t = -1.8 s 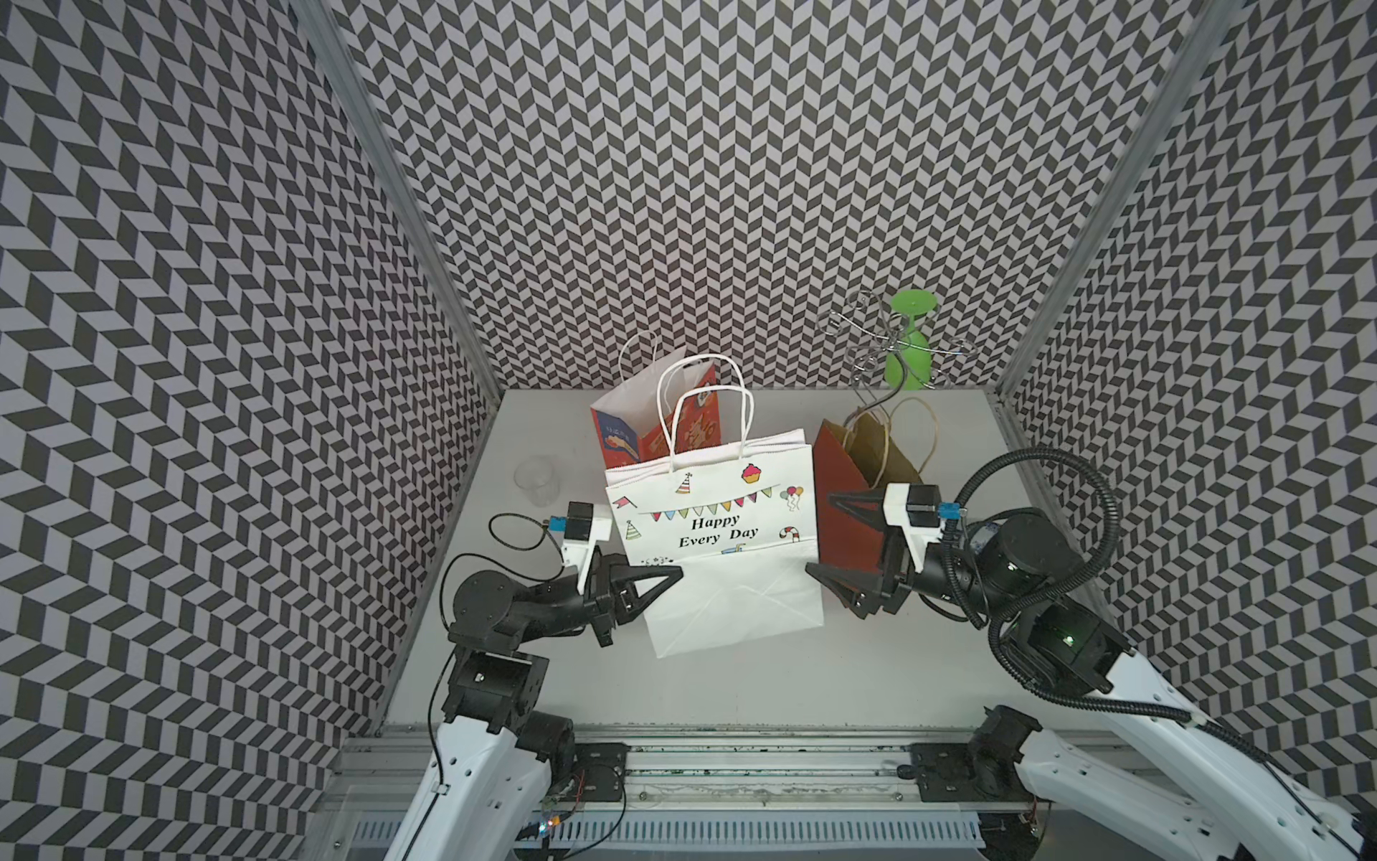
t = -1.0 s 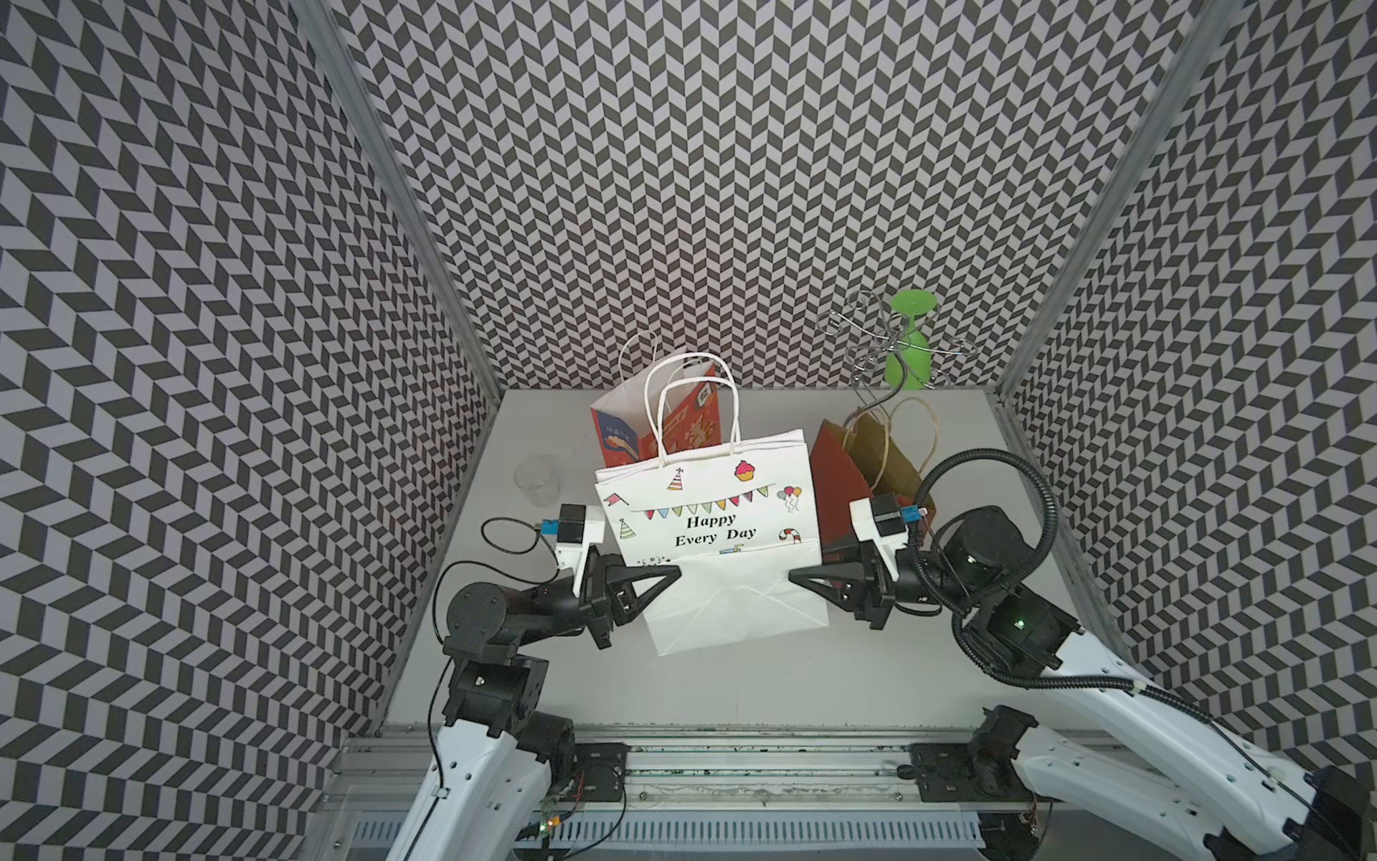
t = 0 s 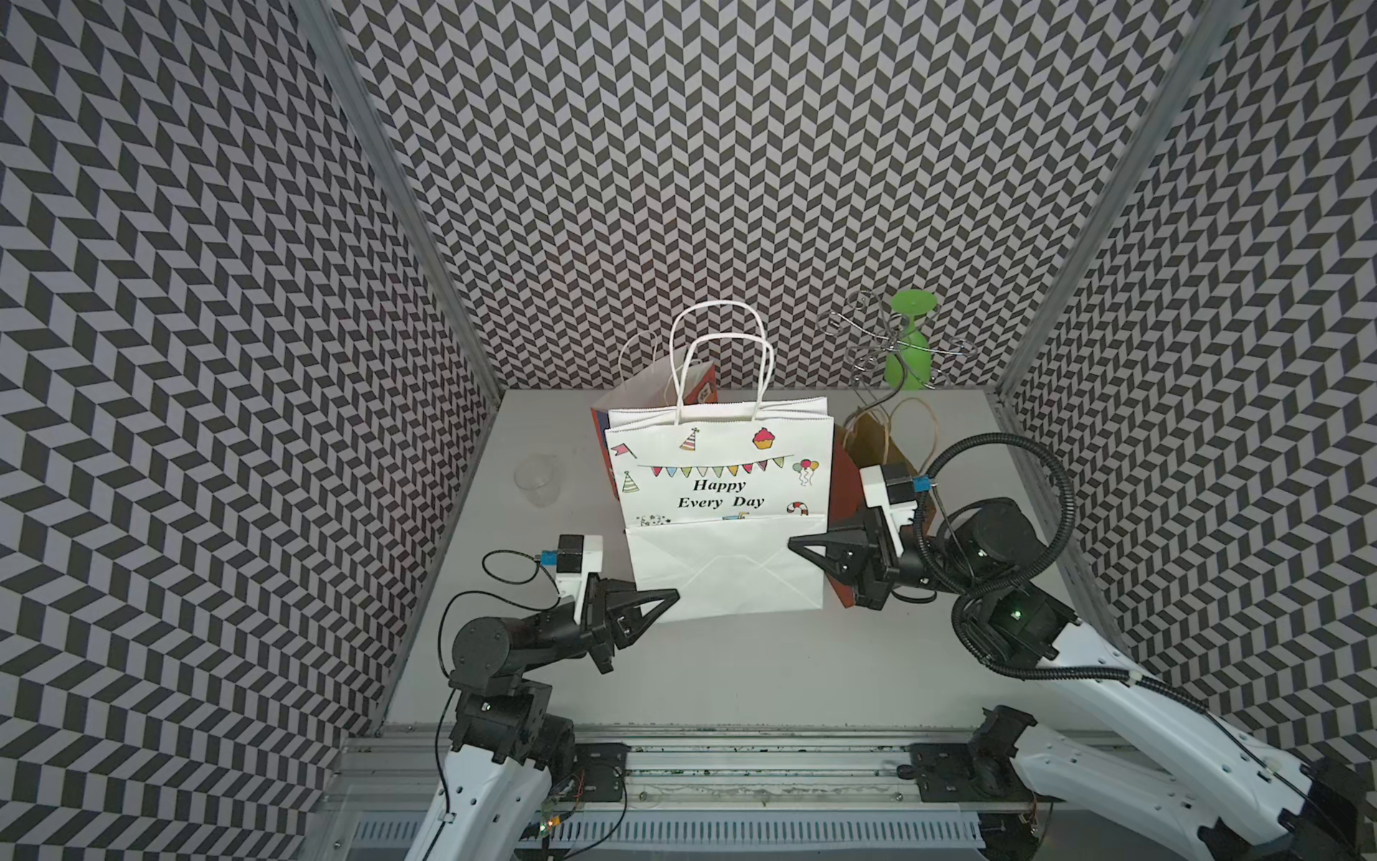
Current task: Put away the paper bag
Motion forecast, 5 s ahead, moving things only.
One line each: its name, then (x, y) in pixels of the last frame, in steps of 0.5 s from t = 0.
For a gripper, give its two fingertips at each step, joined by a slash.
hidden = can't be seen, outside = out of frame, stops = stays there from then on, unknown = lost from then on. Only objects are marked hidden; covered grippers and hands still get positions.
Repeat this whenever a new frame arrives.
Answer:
white Happy Every Day paper bag: (723, 506) (720, 516) (714, 536) (713, 551) (715, 562) (700, 571) (657, 578) (615, 585) (606, 602) (598, 608) (590, 605)
left gripper: (680, 592)/(680, 596) (678, 585)/(678, 590) (673, 576)/(675, 580) (666, 563)/(668, 567) (657, 545)/(659, 549) (618, 529)/(628, 527) (533, 517)/(564, 500) (448, 506)/(499, 474) (451, 503)/(502, 467) (459, 502)/(509, 466) (470, 502)/(519, 469)
right gripper: (788, 540)/(788, 545) (788, 547)/(788, 551) (786, 560)/(786, 565) (785, 573)/(785, 578) (784, 581)/(784, 585) (762, 587)/(762, 592) (710, 592)/(710, 597) (658, 596)/(658, 603) (645, 609)/(645, 613) (633, 608)/(633, 613) (623, 600)/(623, 606)

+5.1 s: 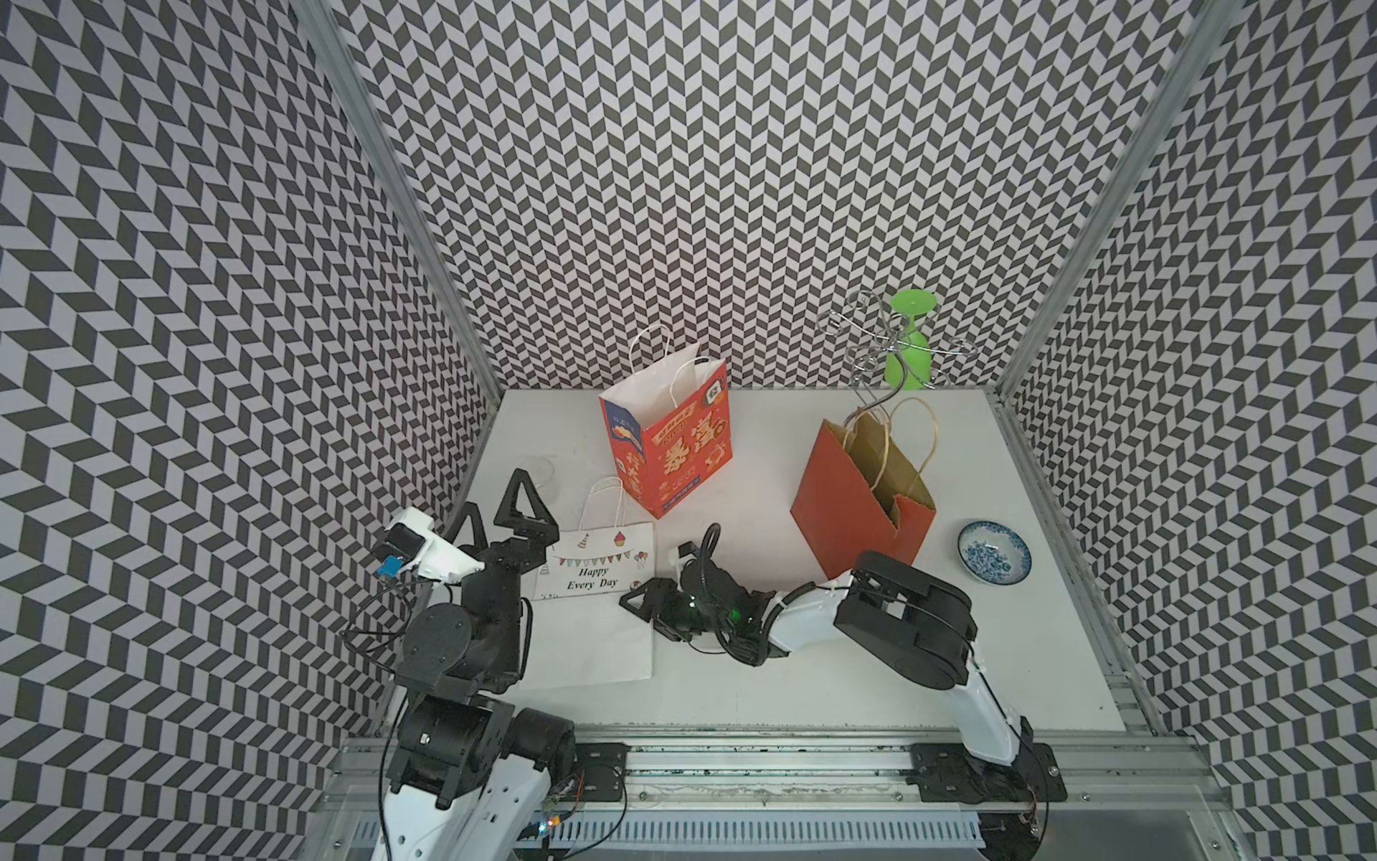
left gripper: (471, 502)/(521, 469) (489, 496)/(540, 467) (527, 479)/(583, 463) (559, 473)/(617, 468) (574, 470)/(631, 471) (578, 467)/(635, 470) (584, 467)/(640, 474) (590, 469)/(644, 473) (597, 466)/(649, 472) stops
right gripper: (622, 598)/(622, 605) (673, 582)/(666, 594) (731, 551)/(703, 570) (811, 522)/(778, 552) (886, 483)/(882, 525) (949, 450)/(946, 487) (923, 477)/(928, 505) (927, 484)/(932, 519) (937, 501)/(949, 539) (918, 520)/(928, 541) (905, 524)/(914, 535)

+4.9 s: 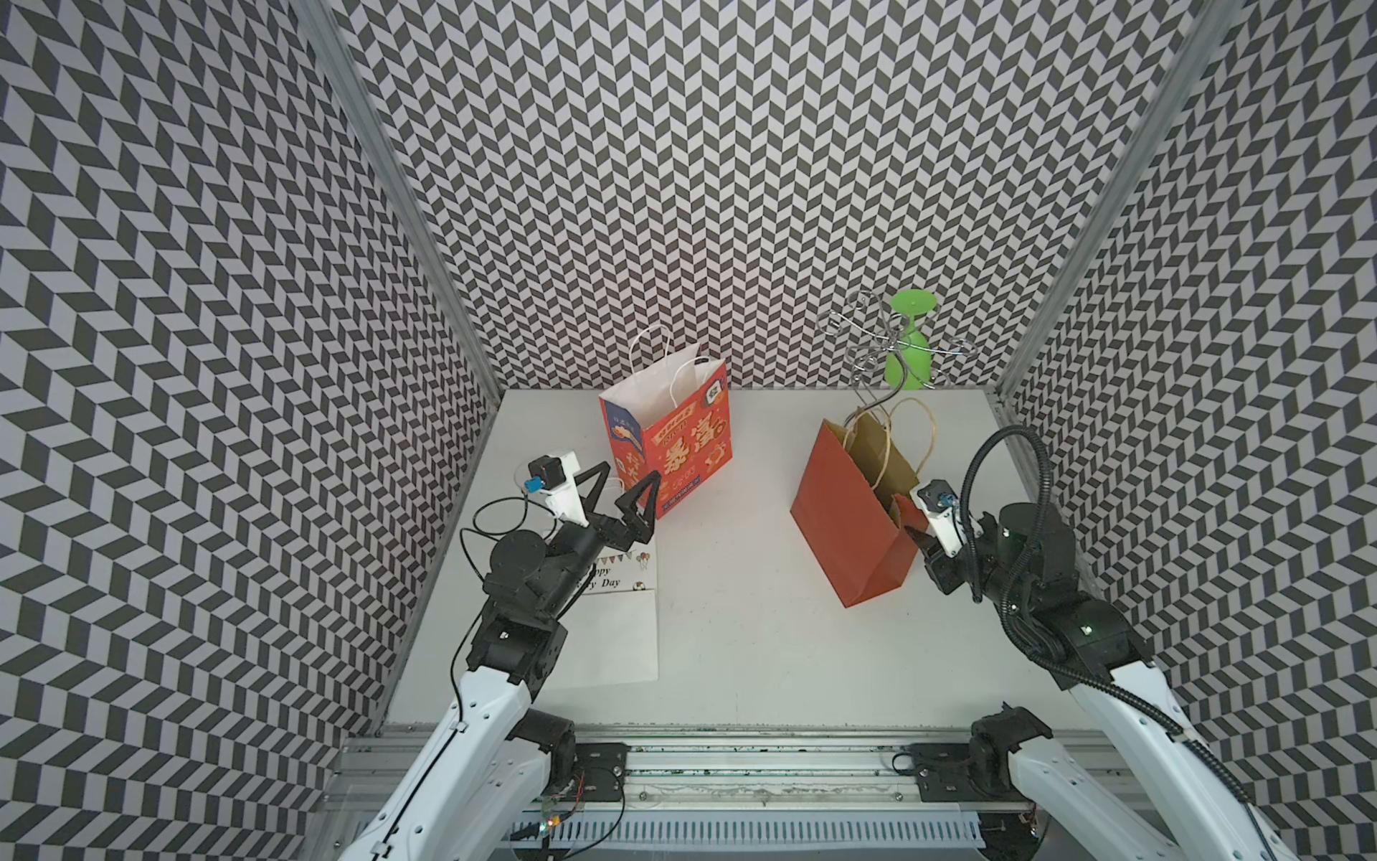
plain red paper bag: (863, 508) (852, 508) (813, 536) (789, 547) (777, 551) (781, 547) (781, 548) (779, 552) (775, 551) (767, 547) (759, 550)
left gripper: (607, 463)/(656, 471) (607, 463)/(656, 474) (600, 463)/(654, 480) (624, 482)/(676, 519) (645, 492)/(691, 542) (670, 499)/(701, 551) (700, 514)/(715, 561) (720, 525)/(728, 554) (723, 525)/(728, 541) (716, 518)/(718, 524) (711, 515)/(711, 519)
right gripper: (906, 525)/(914, 536) (902, 517)/(908, 527) (884, 525)/(887, 532) (859, 512)/(861, 518) (867, 479)/(853, 503) (892, 465)/(861, 517) (866, 507)/(849, 553) (842, 522)/(831, 552) (833, 534)/(825, 560) (835, 545)/(826, 574) (823, 555)/(806, 580)

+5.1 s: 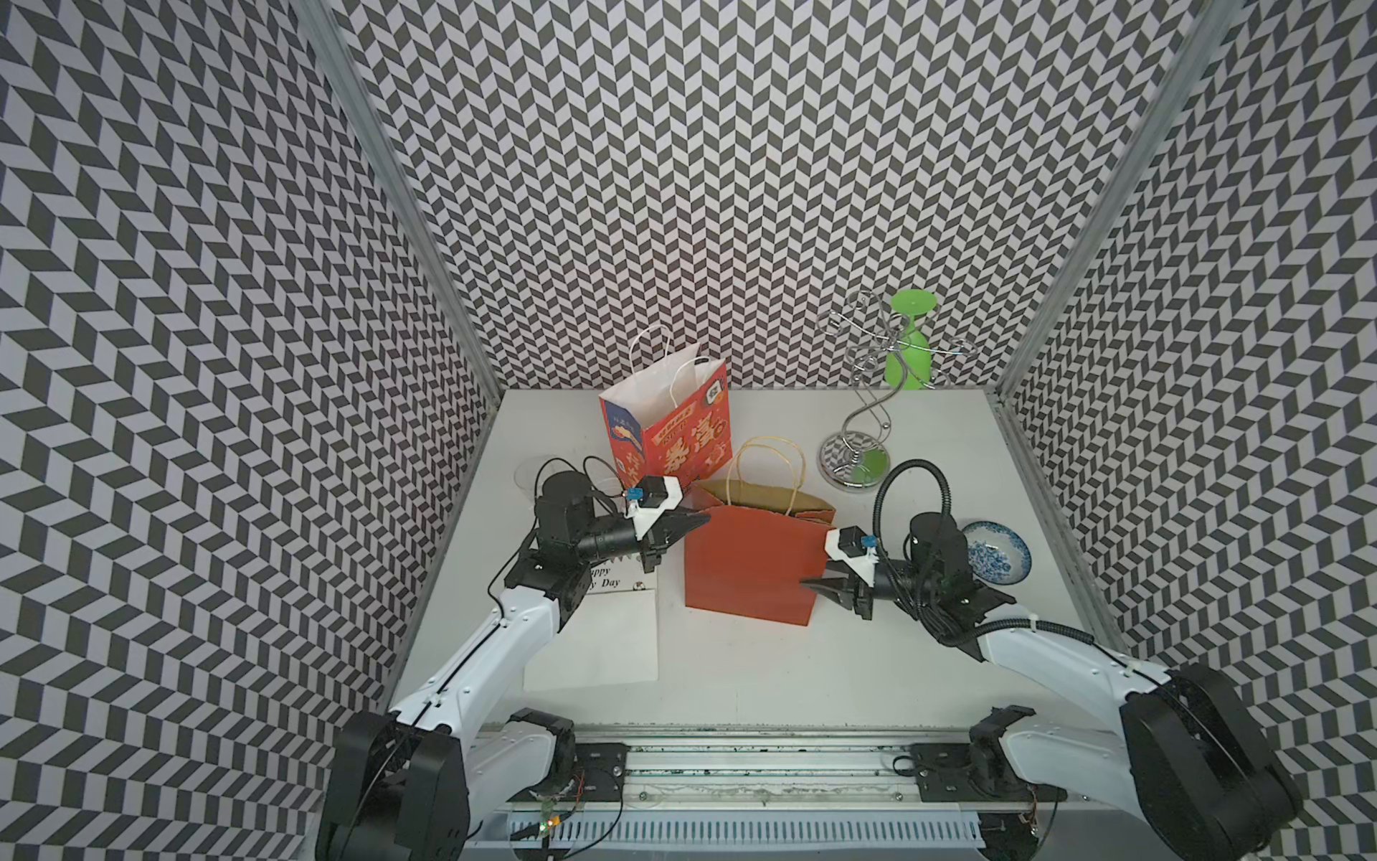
plain red paper bag: (757, 551) (755, 551) (753, 544) (750, 538) (749, 535) (749, 538) (748, 543) (749, 546) (760, 542) (788, 575) (785, 577)
left gripper: (710, 514)/(710, 519) (708, 514)/(708, 519) (705, 514)/(705, 518) (701, 513)/(701, 517) (700, 512)/(700, 517) (701, 512)/(701, 517) (694, 506)/(701, 523) (685, 497)/(701, 530) (667, 476)/(701, 540) (708, 502)/(712, 557) (704, 495)/(714, 555)
right gripper: (820, 557)/(800, 581) (813, 557)/(794, 583) (820, 528)/(803, 563) (827, 498)/(812, 544) (822, 487)/(809, 535) (800, 504)/(788, 542) (791, 508)/(785, 529) (787, 513)/(787, 519) (807, 514)/(807, 521) (809, 532)/(809, 538) (807, 534)/(807, 540)

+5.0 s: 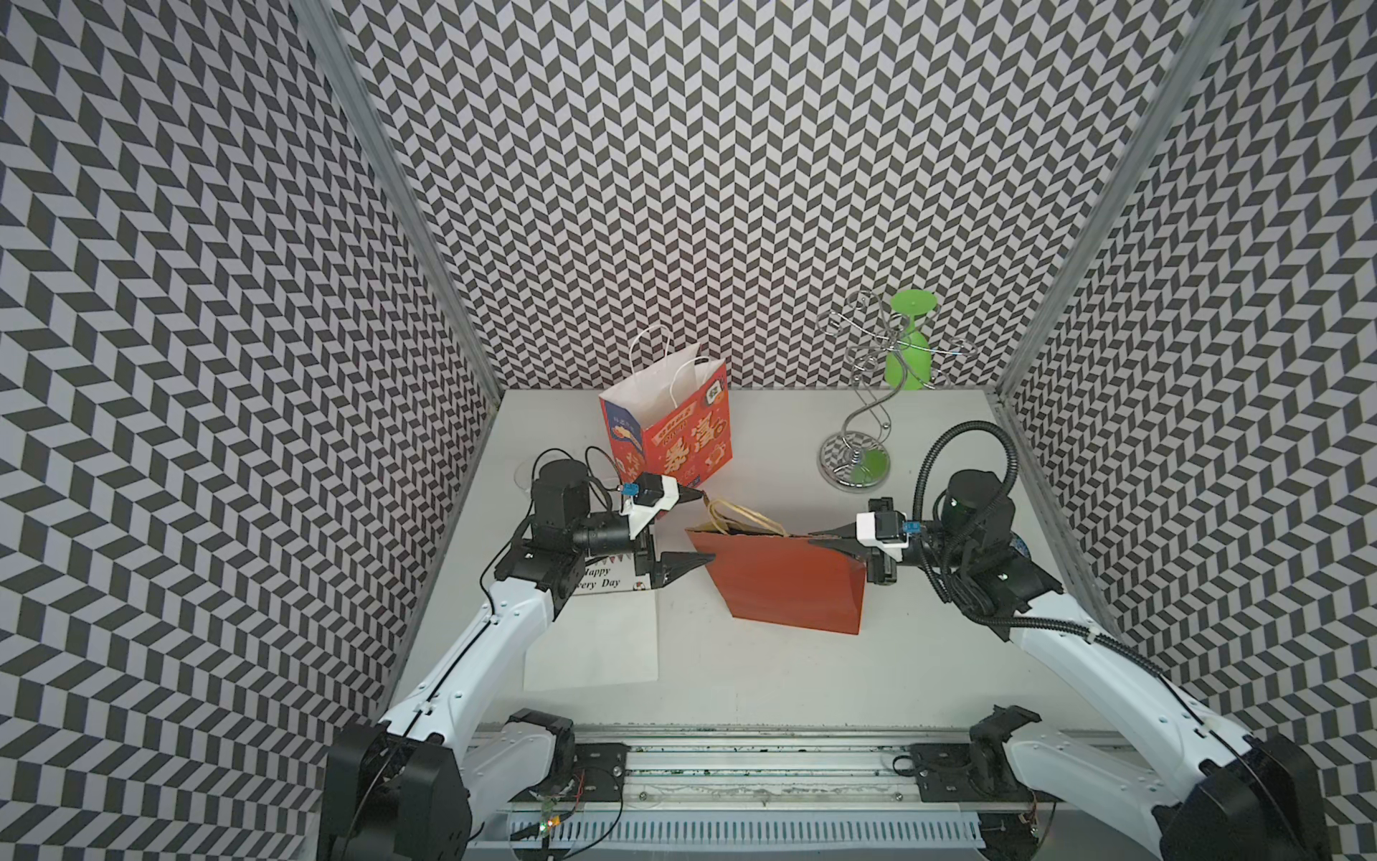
left gripper: (704, 495)/(714, 555) (696, 490)/(710, 556) (708, 520)/(712, 564) (710, 539)/(710, 550) (707, 535)/(709, 553) (705, 531)/(708, 557) (702, 526)/(709, 562) (693, 520)/(712, 573) (702, 553)/(715, 563) (706, 564)/(716, 575) (697, 557)/(716, 592)

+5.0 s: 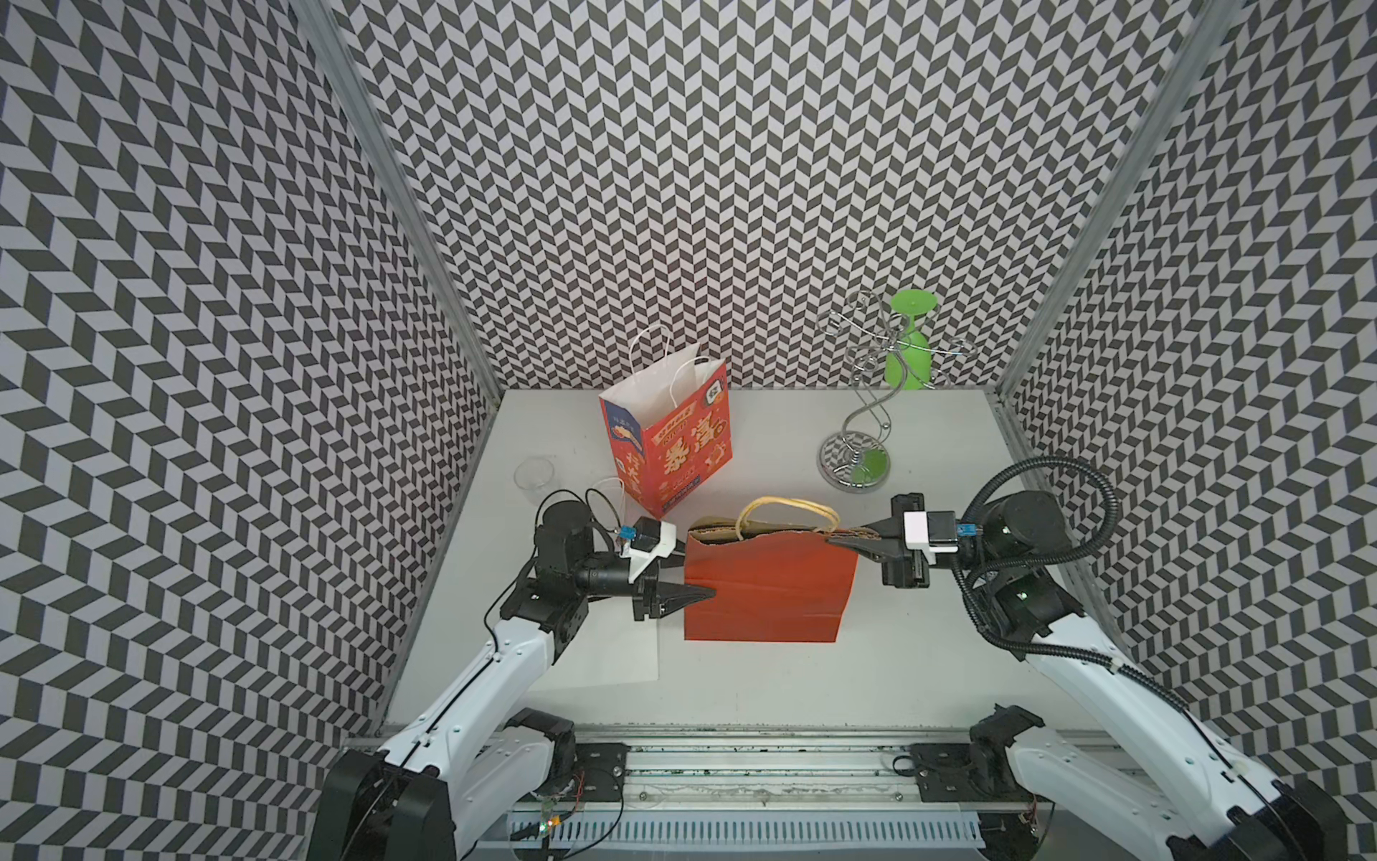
plain red paper bag: (770, 579) (768, 568) (764, 570) (767, 557) (770, 545) (768, 538) (766, 529) (768, 539) (766, 550) stops
left gripper: (697, 557)/(716, 592) (693, 532)/(714, 592) (729, 521)/(731, 525) (727, 510)/(729, 515) (724, 500)/(726, 504) (721, 492)/(722, 497) (722, 492)/(722, 497) (726, 502)/(726, 506) (728, 514)/(728, 518) stops

